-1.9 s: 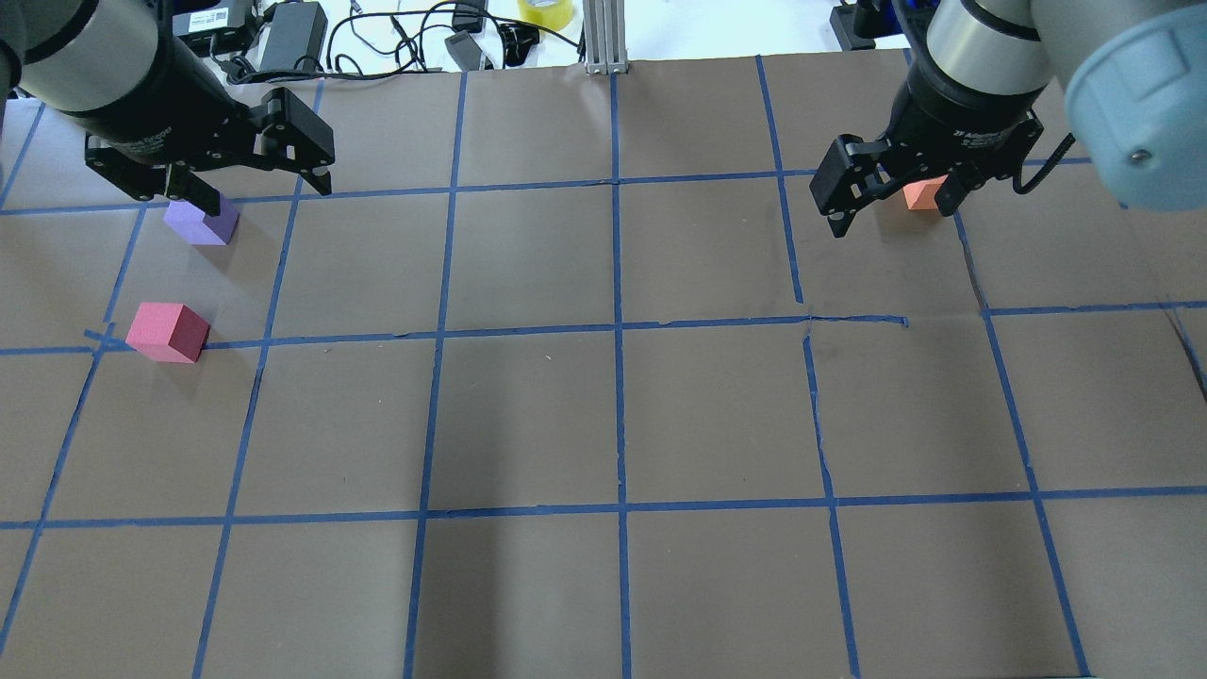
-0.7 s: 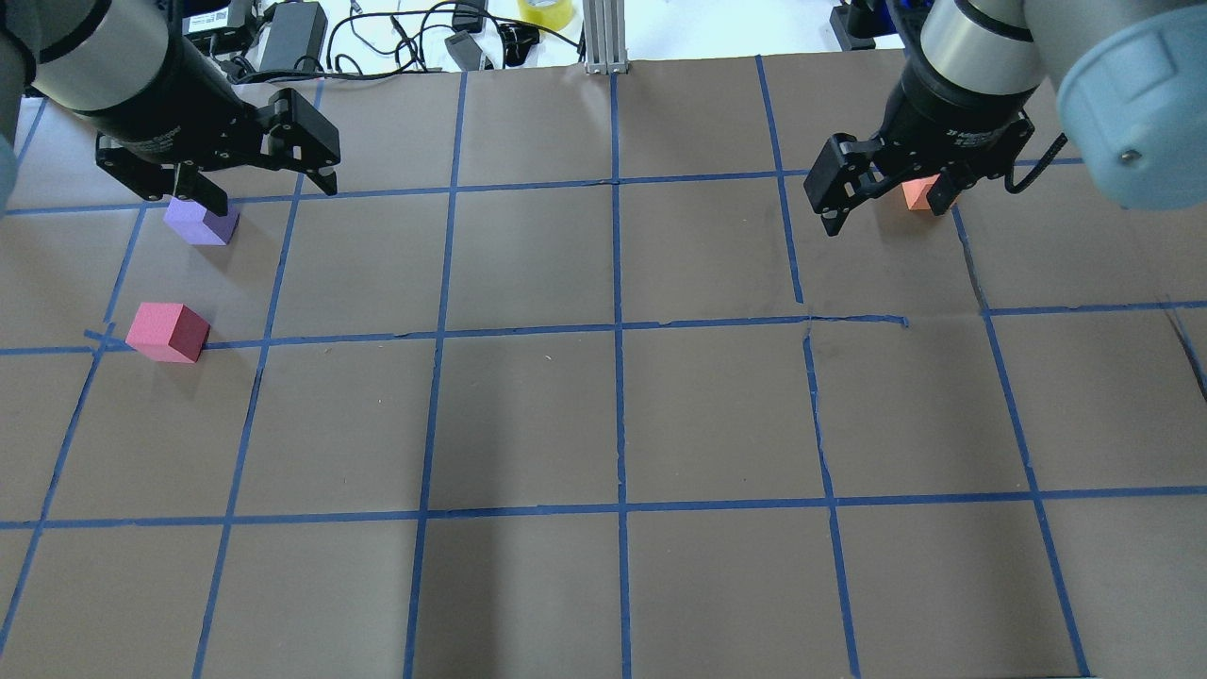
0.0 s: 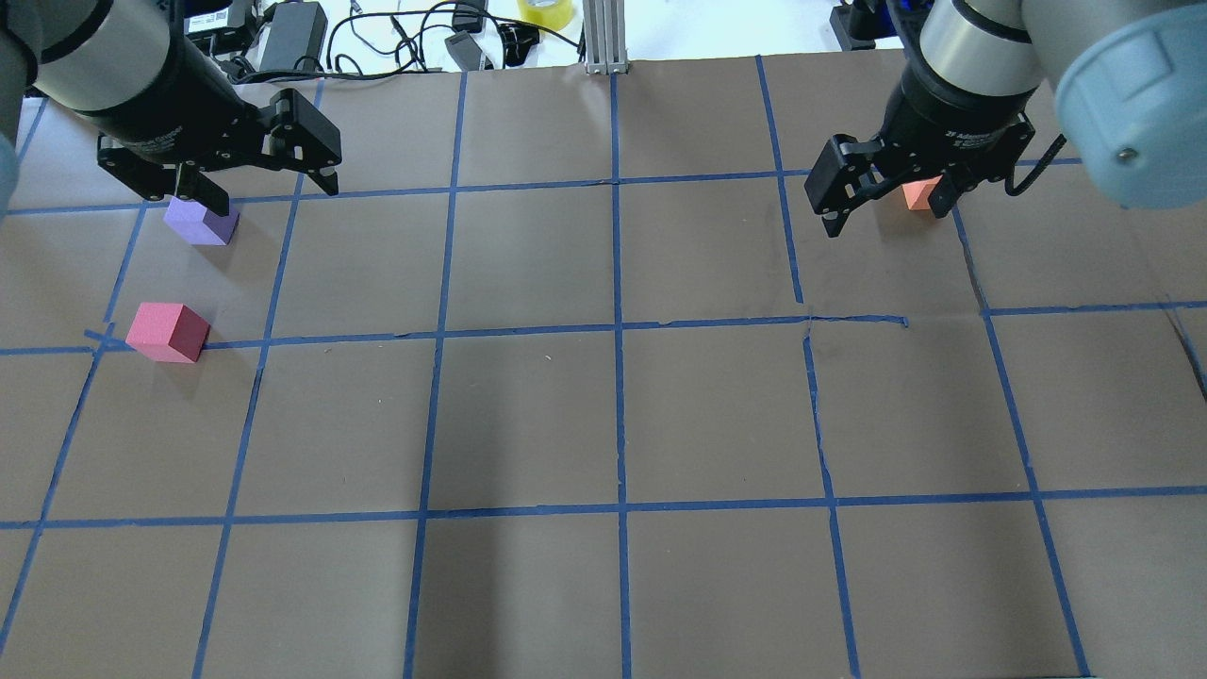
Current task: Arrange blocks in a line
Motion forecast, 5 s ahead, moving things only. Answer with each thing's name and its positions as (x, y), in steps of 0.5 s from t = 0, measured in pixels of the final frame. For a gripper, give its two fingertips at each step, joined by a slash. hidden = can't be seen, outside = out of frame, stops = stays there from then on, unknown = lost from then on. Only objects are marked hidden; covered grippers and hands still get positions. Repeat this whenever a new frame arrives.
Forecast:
orange block: (932, 183) (932, 183) (932, 183) (932, 183) (932, 183) (932, 183) (932, 183) (932, 183) (932, 183) (892, 162) (824, 149)
robot's right gripper: (833, 227)/(931, 209) (841, 225)/(937, 209) (890, 190)/(981, 179) (931, 173)/(1010, 158) (924, 168)/(994, 152) (930, 172)/(995, 159) (925, 172)/(988, 161) (914, 176)/(974, 167) (913, 179)/(962, 172) (914, 152)/(950, 145) (807, 144)/(846, 140)

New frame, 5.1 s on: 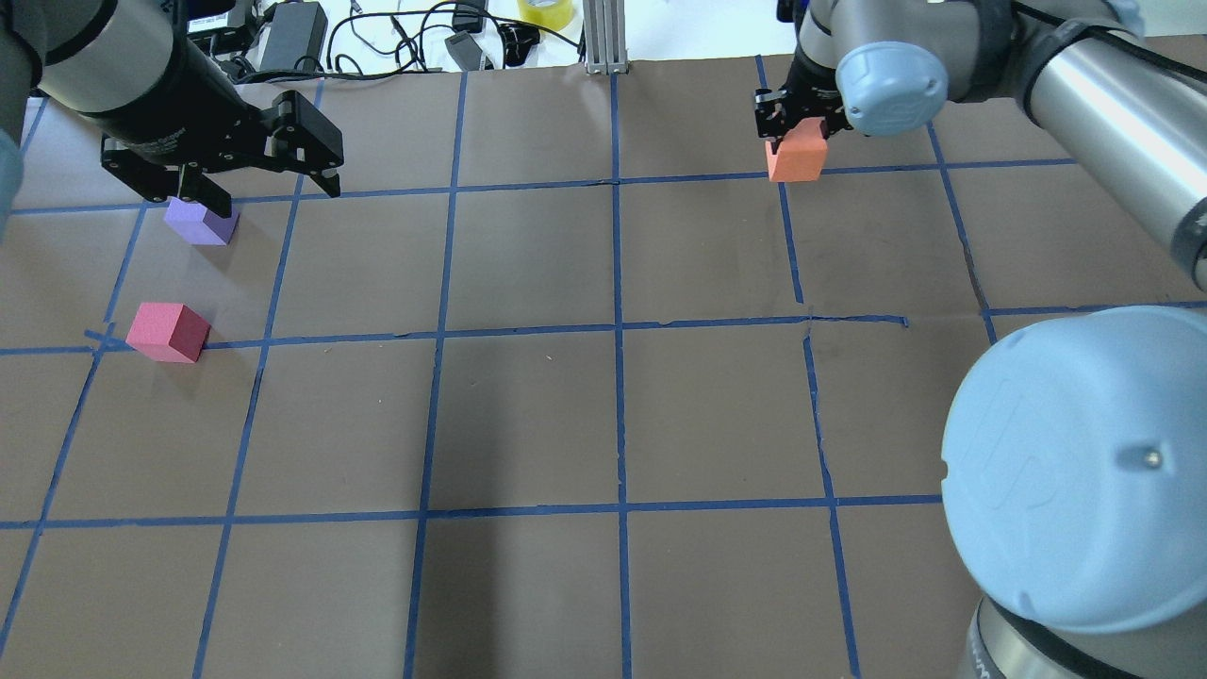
orange block: (796, 151) (672, 188) (610, 217) (601, 226) (591, 235) stops
robot's left gripper: (234, 208)/(332, 187) (233, 207)/(331, 186) (232, 207)/(331, 186) (229, 207)/(328, 186) (232, 207)/(330, 187) (234, 208)/(332, 187) (234, 208)/(332, 187) (233, 208)/(331, 187) (232, 209)/(331, 187) (234, 208)/(332, 187) (239, 180)/(337, 156)
robot's right gripper: (778, 147)/(818, 144) (656, 182)/(694, 183) (595, 215)/(632, 214) (574, 238)/(610, 236) (562, 234)/(614, 231) (567, 203)/(633, 204) (667, 133)/(743, 139) (818, 107)/(904, 98) (869, 125)/(958, 107) (907, 128)/(995, 109) (905, 125)/(1004, 117)

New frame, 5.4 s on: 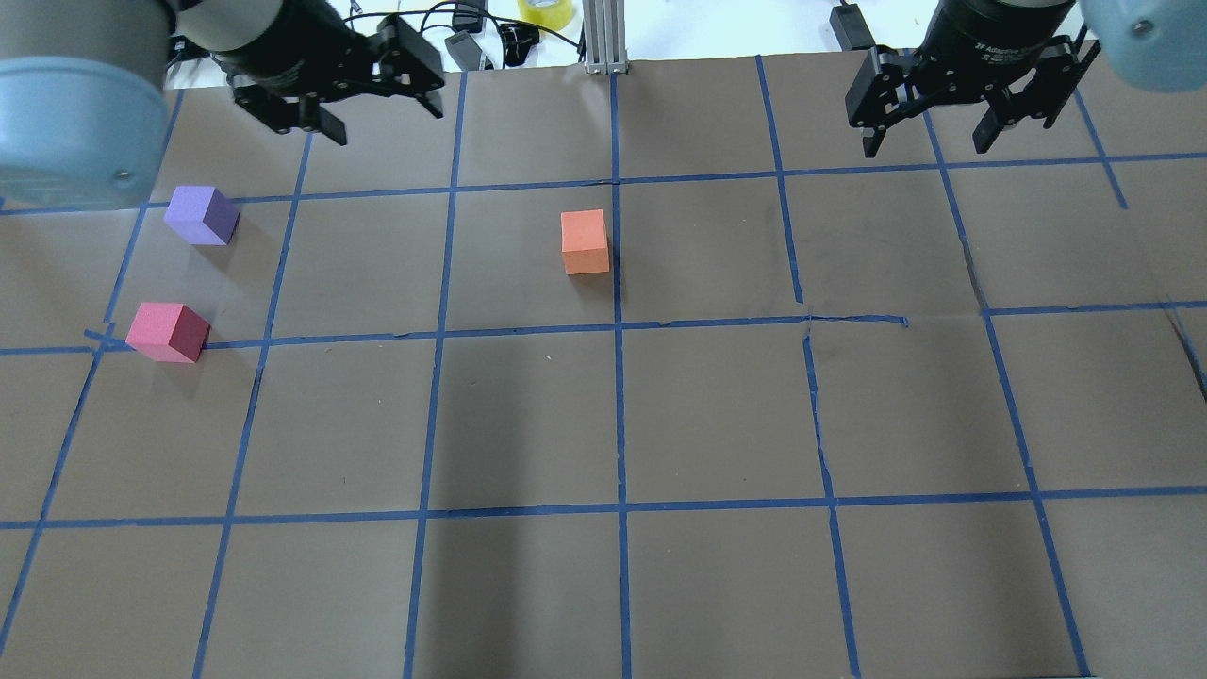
orange block: (585, 241) (585, 241) (585, 241) (585, 241) (585, 241) (585, 241) (583, 243) (469, 211) (313, 170) (135, 209) (129, 239)
robot's left gripper: (346, 136)/(434, 109) (500, 141)/(580, 119) (551, 196)/(622, 187) (565, 213)/(631, 209) (568, 218)/(631, 216) (553, 221)/(616, 218) (553, 242)/(611, 237) (465, 196)/(500, 189) (243, 177)/(281, 170) (123, 207)/(160, 205) (120, 242)/(156, 241)
robot's right gripper: (874, 148)/(976, 144) (858, 193)/(958, 186) (859, 217)/(958, 205) (862, 214)/(961, 200) (861, 213)/(961, 199) (841, 221)/(941, 212) (845, 229)/(945, 221) (854, 232)/(955, 222) stops

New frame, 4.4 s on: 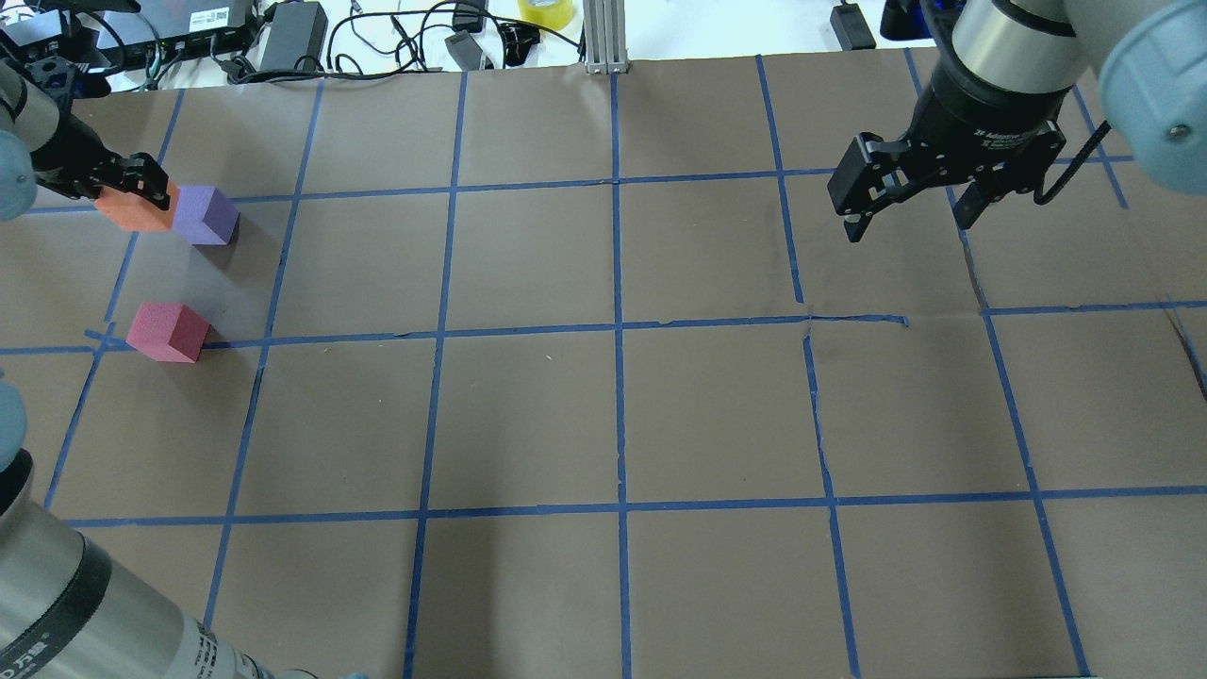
orange block: (136, 204) (129, 234) (145, 262) (160, 275) (175, 279) (188, 278) (192, 271) stops
robot's left gripper: (131, 203)/(168, 200) (119, 237)/(154, 236) (140, 271)/(174, 271) (158, 278)/(190, 275) (172, 284)/(204, 279) (181, 283)/(213, 278) (187, 272)/(219, 270) stops
robot's right gripper: (855, 233)/(956, 222) (855, 233)/(956, 221) (865, 233)/(967, 220) (878, 229)/(982, 213) stops

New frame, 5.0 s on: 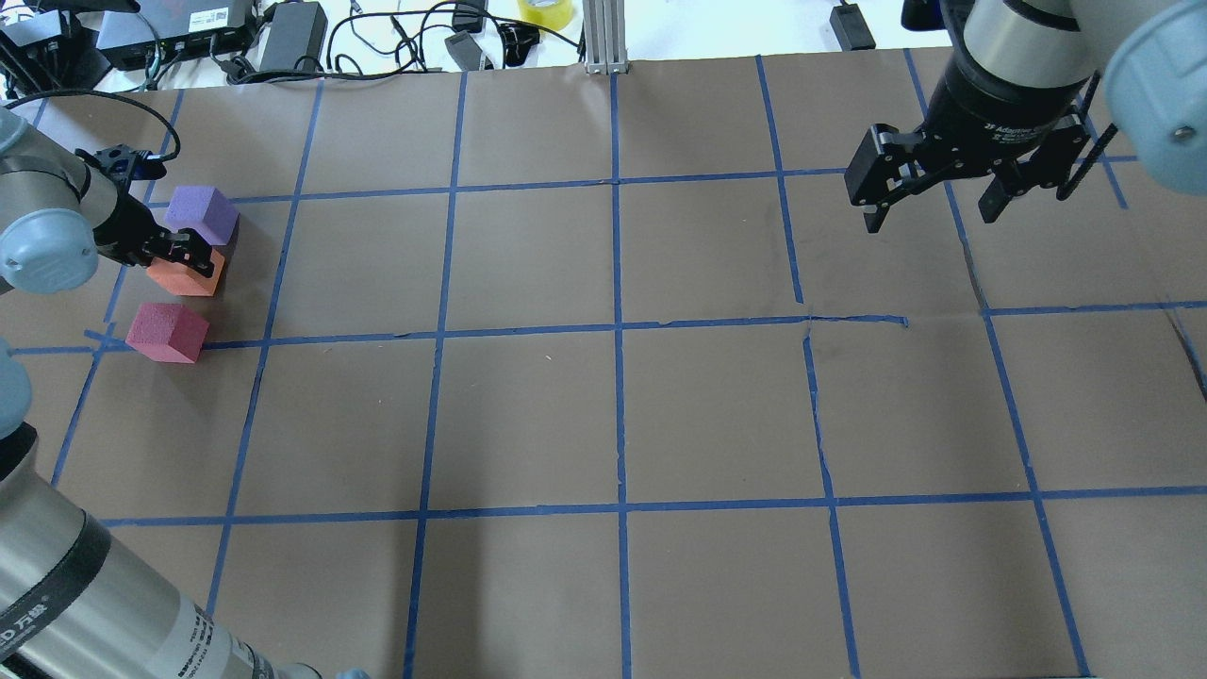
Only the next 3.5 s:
robot's left gripper: (179, 269)/(211, 268) (179, 270)/(210, 269) (160, 259)/(216, 258) (102, 231)/(174, 237) (128, 210)/(223, 207) (243, 217)/(345, 215) stops

